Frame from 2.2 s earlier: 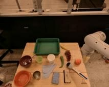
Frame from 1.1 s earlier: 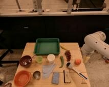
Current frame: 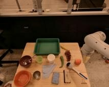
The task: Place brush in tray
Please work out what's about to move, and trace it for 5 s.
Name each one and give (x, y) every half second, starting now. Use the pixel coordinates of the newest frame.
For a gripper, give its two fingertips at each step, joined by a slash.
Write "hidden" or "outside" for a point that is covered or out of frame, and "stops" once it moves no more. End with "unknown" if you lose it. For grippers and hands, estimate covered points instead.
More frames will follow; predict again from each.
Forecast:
robot's right gripper: (84, 62)/(81, 50) (84, 61)/(82, 49) (85, 61)/(87, 50) (84, 61)/(88, 50) (84, 62)/(88, 52) (84, 64)/(89, 53) (84, 67)/(90, 58) (82, 70)/(89, 61) (80, 72)/(87, 63) (76, 74)/(83, 64) (75, 77)/(81, 68)

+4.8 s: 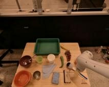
white dish brush with black bristles: (77, 71) (77, 71) (77, 71) (77, 71) (77, 71) (76, 72) (76, 72) (78, 71) (77, 67) (72, 62) (67, 58)
robot's right gripper: (75, 76)/(81, 66) (74, 78)/(80, 68) (73, 77)/(79, 68) (73, 77)/(78, 68) (74, 75)/(77, 70) (76, 73)/(76, 72) (76, 72)/(76, 72) (77, 70)/(78, 70) (78, 67)/(78, 66) (72, 62)/(73, 61) (67, 58)/(67, 57)

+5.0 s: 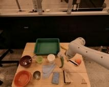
white dish brush with black bristles: (67, 58) (67, 58) (67, 58) (63, 56) (60, 53) (57, 51) (54, 50) (54, 49) (54, 49) (54, 49) (52, 47)
robot's right gripper: (67, 58)/(67, 57) (66, 58)/(67, 57) (66, 58)/(67, 57) (63, 56)/(63, 55) (60, 53)/(60, 53) (57, 51)/(57, 51) (54, 50)/(54, 49) (54, 49)/(54, 49) (54, 49)/(54, 49) (53, 49)/(54, 49) (52, 48)/(52, 47)

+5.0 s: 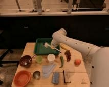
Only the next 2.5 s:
robot's right gripper: (52, 48)/(52, 47) (51, 46)/(51, 46) (51, 46)/(52, 45) (51, 45)/(51, 45) (49, 47)/(53, 44) (48, 48)/(54, 42)

